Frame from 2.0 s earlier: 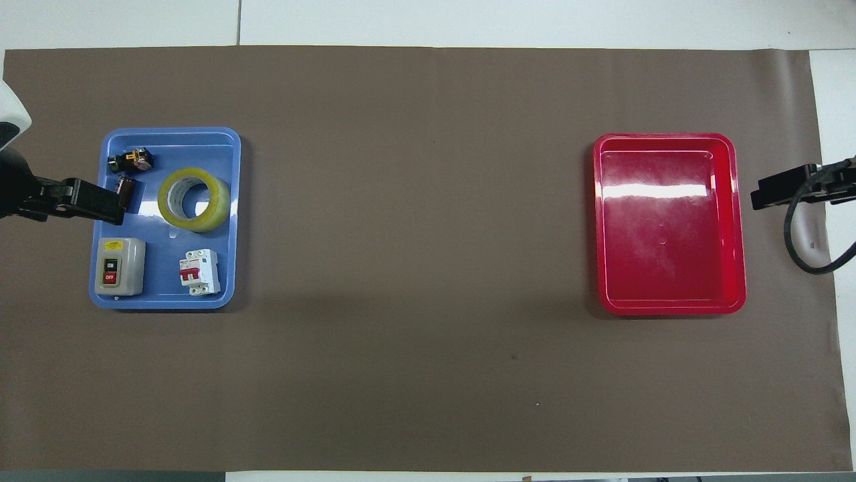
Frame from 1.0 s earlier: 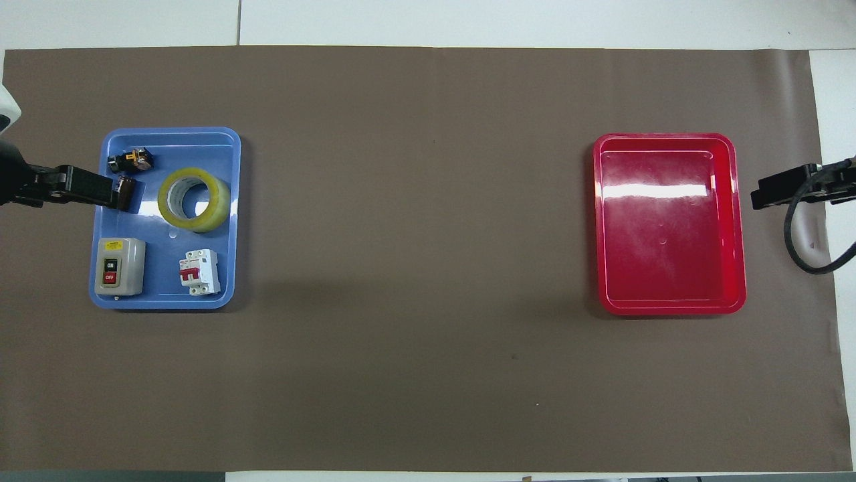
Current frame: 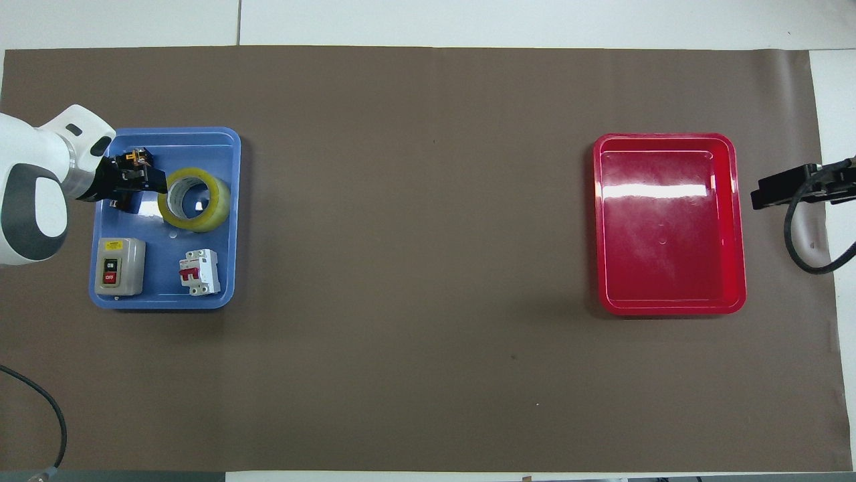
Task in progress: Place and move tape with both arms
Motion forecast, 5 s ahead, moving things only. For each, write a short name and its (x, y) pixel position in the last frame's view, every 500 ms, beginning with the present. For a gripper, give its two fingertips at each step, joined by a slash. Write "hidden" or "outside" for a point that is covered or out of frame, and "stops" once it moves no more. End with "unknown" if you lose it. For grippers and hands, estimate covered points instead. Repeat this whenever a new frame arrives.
yellow tape roll: (194, 199) (194, 199) (195, 194) (227, 176) (362, 190) (421, 197) stops
robot's left gripper: (157, 183)/(114, 190) (183, 188)/(142, 196) (173, 195)/(159, 198) (201, 169)/(189, 172) (380, 199)/(369, 203) (401, 198)/(390, 202) (385, 170)/(347, 188) (195, 160)/(131, 175) (123, 212)/(48, 221) (112, 232)/(38, 237) (106, 232)/(33, 236)
robot's right gripper: (834, 193)/(760, 199) (834, 193)/(760, 199) (834, 193)/(760, 199) (834, 193)/(760, 199) (834, 193)/(760, 199) (834, 193)/(760, 199) (833, 194)/(759, 199) (799, 196)/(725, 200) (583, 185)/(523, 191) (486, 198)/(437, 204) (474, 189)/(430, 197)

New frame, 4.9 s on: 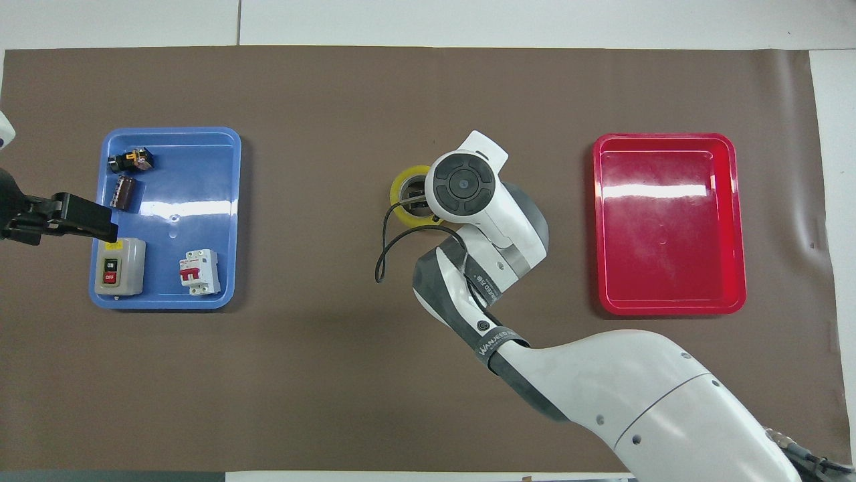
yellow tape roll: (421, 197) (425, 199) (460, 190) (585, 191) (672, 214) (673, 234) stops
robot's right gripper: (475, 190)/(430, 197) (458, 192)/(443, 196) (477, 189)/(466, 191) (613, 180)/(602, 184) (699, 199)/(689, 204) (697, 218)/(687, 224) (697, 219)/(687, 224) (731, 192)/(682, 208) (843, 183)/(766, 188) outside/(782, 203) outside/(788, 216)

